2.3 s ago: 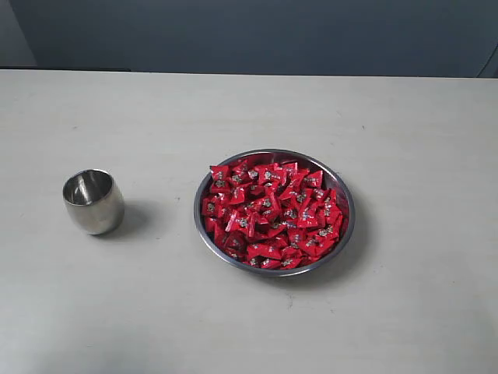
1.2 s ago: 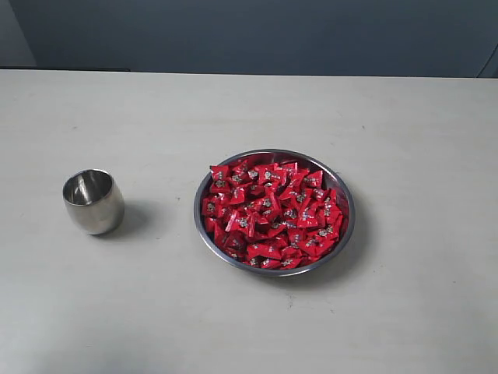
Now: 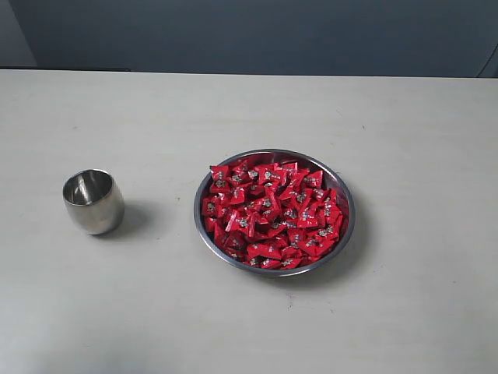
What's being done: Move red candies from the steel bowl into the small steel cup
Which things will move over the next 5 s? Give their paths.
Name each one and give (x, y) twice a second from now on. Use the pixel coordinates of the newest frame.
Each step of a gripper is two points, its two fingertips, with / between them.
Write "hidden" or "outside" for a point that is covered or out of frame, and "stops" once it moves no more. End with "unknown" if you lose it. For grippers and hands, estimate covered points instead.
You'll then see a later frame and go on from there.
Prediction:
robot's right gripper: outside outside outside (494, 71)/(494, 71) (351, 130)/(351, 130) (298, 179)/(298, 179) (279, 194)/(294, 187) (281, 193)/(296, 182) (278, 197)/(295, 183) (281, 207)/(298, 193) (283, 209)/(300, 195)

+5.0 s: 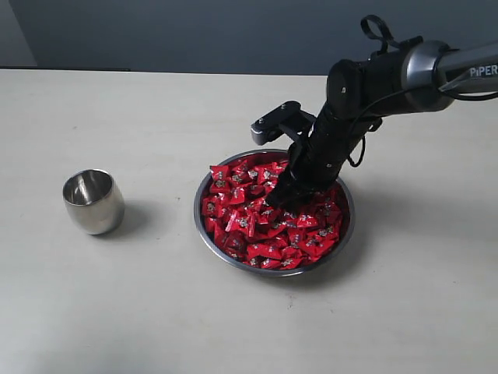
red wrapped candy: hidden hidden (291, 197) (285, 168) (262, 129) (189, 128) (128, 146) (92, 163) (83, 177) hidden hidden
robot's right gripper: (283, 209)/(300, 195) (289, 208)/(296, 201) (290, 193)/(297, 187) (286, 176)/(294, 171) (247, 121)/(257, 116) (168, 123)/(177, 118) (103, 136)/(114, 131) (69, 157)/(81, 151) (61, 181)/(72, 176) (60, 183)/(81, 171) (61, 188)/(86, 174)

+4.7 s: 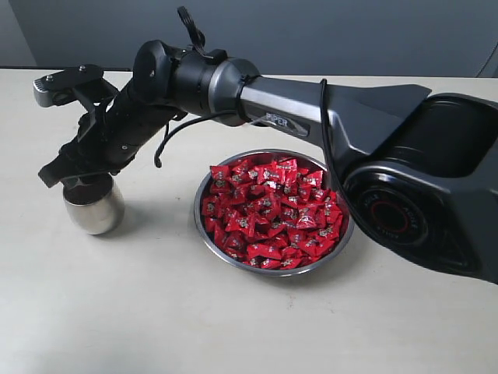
robot's right gripper: (57, 184)/(84, 170) (72, 173)/(82, 166) (115, 113)/(115, 113) (192, 96)/(192, 96) (253, 132)/(253, 132) (267, 169)/(267, 169) (244, 175)/(261, 171) (226, 190)/(246, 185) (232, 187)/(251, 180) (235, 186)/(254, 179) (228, 185)/(252, 178)

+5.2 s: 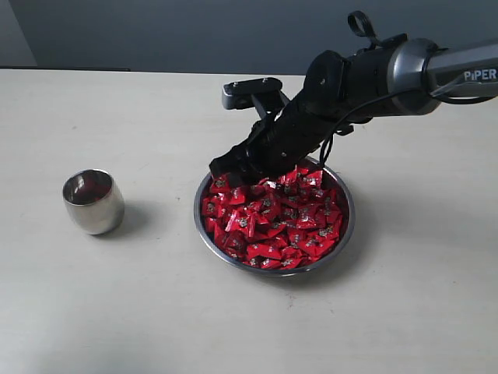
red wrapped candy: (237, 196) (235, 198) (234, 200) (233, 202) (230, 204) (227, 206) (228, 204) (232, 185) (232, 170) (214, 158) (157, 139)
robot's right gripper: (228, 184)/(252, 177) (227, 195)/(251, 188) (224, 196)/(248, 190) (222, 197)/(246, 192) (212, 202)/(234, 196) (218, 201)/(229, 197) (220, 202)/(232, 198) (218, 188)/(229, 184) (232, 167)/(243, 163) (209, 153)/(220, 149) (150, 131)/(162, 127)

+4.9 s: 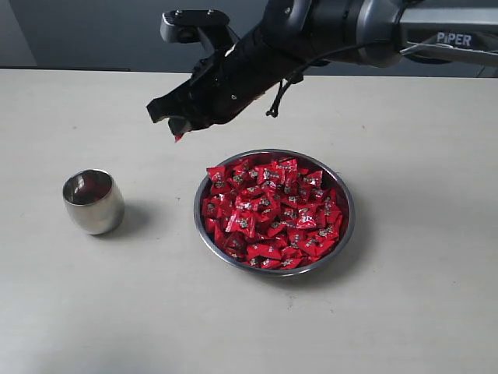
red wrapped candy: (179, 135) (113, 153) (84, 168) (79, 178) (79, 185) hidden hidden hidden hidden hidden hidden
robot's right gripper: (170, 130)/(182, 127) (97, 145)/(111, 141) (65, 164)/(79, 159) (65, 169)/(79, 164) (67, 177)/(81, 172) (62, 182)/(89, 171) (134, 118)/(134, 118) (214, 109)/(214, 109) (305, 145)/(305, 144) (310, 161)/(310, 161) (293, 161)/(293, 160)

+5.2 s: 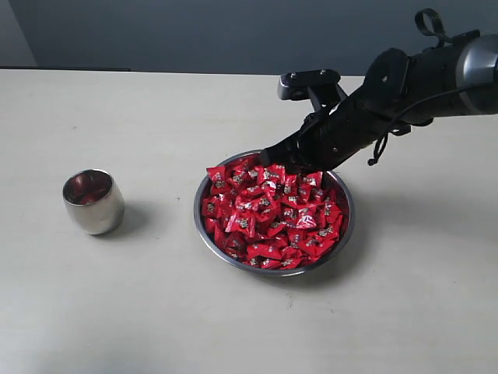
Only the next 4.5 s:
robot's right gripper: (287, 170)/(288, 170) (278, 173)/(298, 167) (282, 167)/(301, 161) (281, 176)/(300, 170) (281, 174)/(300, 168) (280, 173)/(298, 168) (279, 175)/(298, 170) (278, 179)/(297, 175) (287, 182)/(287, 182) (287, 182)/(287, 182)

